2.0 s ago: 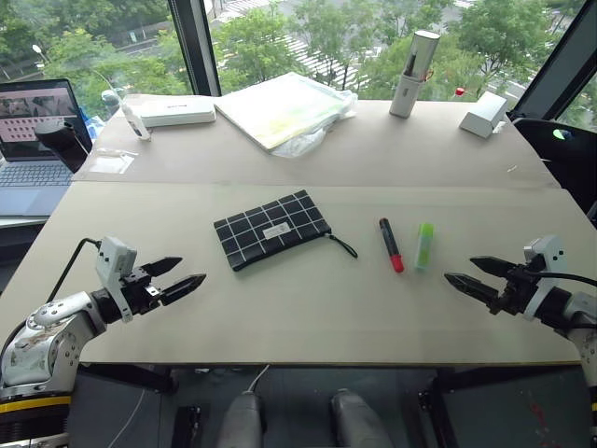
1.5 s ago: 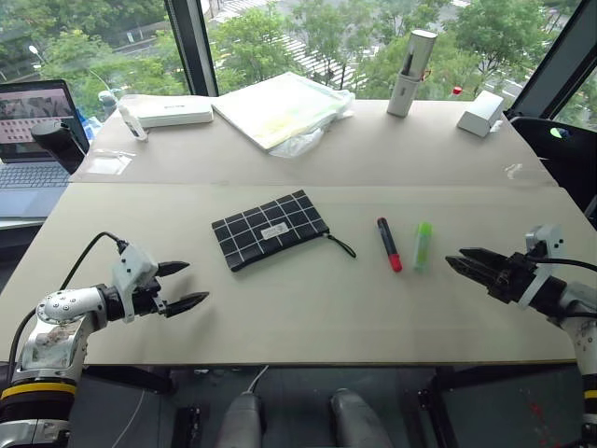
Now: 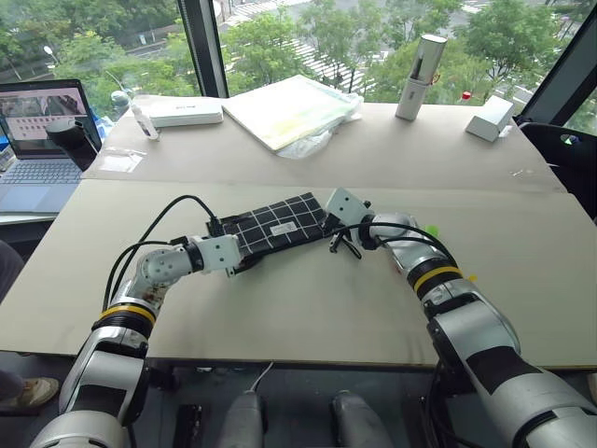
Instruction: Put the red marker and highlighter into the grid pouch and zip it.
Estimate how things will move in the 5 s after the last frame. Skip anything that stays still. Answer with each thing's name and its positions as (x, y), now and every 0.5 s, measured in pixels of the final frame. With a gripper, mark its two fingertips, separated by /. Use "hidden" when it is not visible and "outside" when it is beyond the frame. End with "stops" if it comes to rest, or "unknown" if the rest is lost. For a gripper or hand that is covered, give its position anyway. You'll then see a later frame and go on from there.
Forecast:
black grid pouch: (278, 228) (279, 227) (285, 224) (285, 216) (287, 214) (287, 213) (276, 203) (315, 207) (293, 213) (295, 220) (294, 220)
green highlighter: (424, 246) (424, 246) hidden (424, 246) (424, 246) hidden (424, 246) (424, 246) (424, 246) (424, 246) (422, 229)
left gripper: (257, 233)/(264, 255) (268, 235)/(272, 250) (271, 236)/(274, 242) (271, 232)/(274, 237) (274, 231)/(277, 235) (274, 229)/(277, 233) (280, 229)/(283, 234) (298, 215)/(300, 219) (274, 223)/(277, 228) (273, 231)/(275, 236) (271, 231)/(274, 236)
right gripper: (322, 222)/(320, 227) (321, 220)/(318, 225) (321, 207)/(315, 215) (372, 223)/(357, 235) (354, 218)/(339, 230) (332, 224)/(328, 228) (288, 243)/(284, 247) (306, 231)/(293, 249) (375, 222)/(358, 245) (436, 227)/(406, 233) (439, 220)/(411, 223)

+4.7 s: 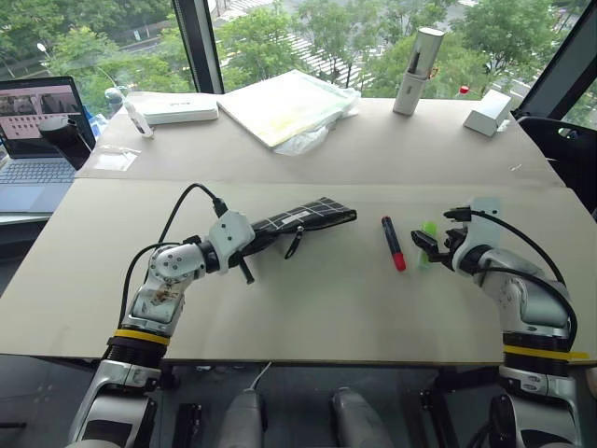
green highlighter: (424, 246) (420, 218) (416, 189) (383, 201) (368, 225) (349, 227) (326, 231) hidden hidden hidden hidden
right gripper: (445, 231)/(411, 233) (436, 212)/(411, 216) (426, 192)/(411, 199) (393, 200)/(384, 214) (374, 218)/(370, 234) (351, 219)/(347, 235) (312, 228)/(309, 241) (337, 224)/(329, 241) (398, 222)/(380, 239) (399, 241)/(382, 250) (392, 234)/(385, 242)

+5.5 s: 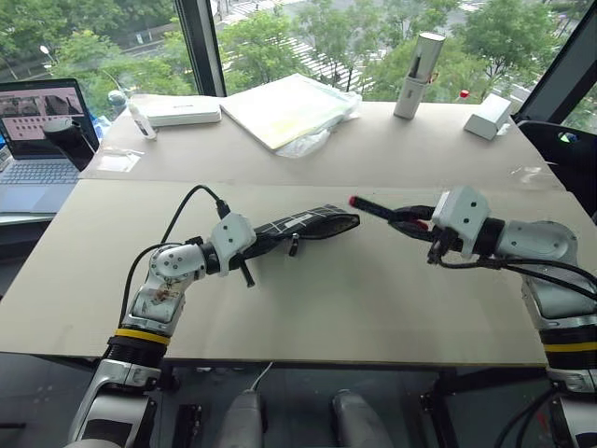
red-capped marker: (388, 215) (359, 231) hidden hidden hidden hidden hidden hidden hidden hidden hidden
right gripper: (392, 211)/(387, 222) (367, 226)/(364, 237) (322, 226)/(320, 237) (331, 217)/(326, 232) (360, 218)/(350, 237) (308, 254)/(297, 267) (295, 241)/(288, 250) (310, 248)/(303, 255) (313, 246)/(301, 258) (292, 240)/(285, 248) (319, 242)/(316, 246)

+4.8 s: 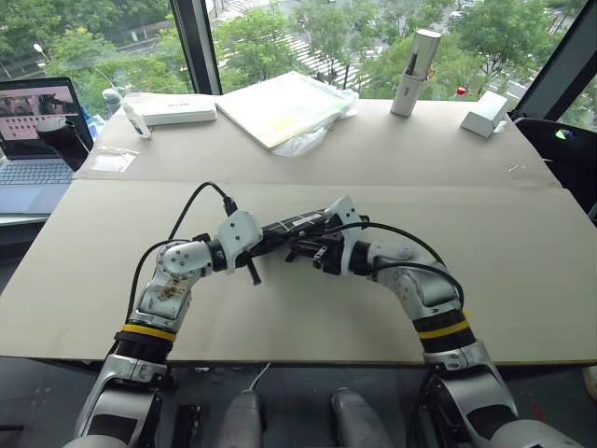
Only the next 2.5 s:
black grid pouch: (308, 228) (314, 229) (312, 226) (335, 254) stops
left gripper: (285, 234)/(288, 239) (288, 237)/(291, 242) (287, 237)/(290, 242) (311, 254)/(312, 259) (303, 246)/(310, 271) (255, 217)/(275, 236)
right gripper: (291, 243)/(288, 246) (362, 241)/(358, 245) (368, 252)/(353, 264) (455, 273)/(443, 286) (455, 272)/(441, 286) (467, 259)/(454, 271)

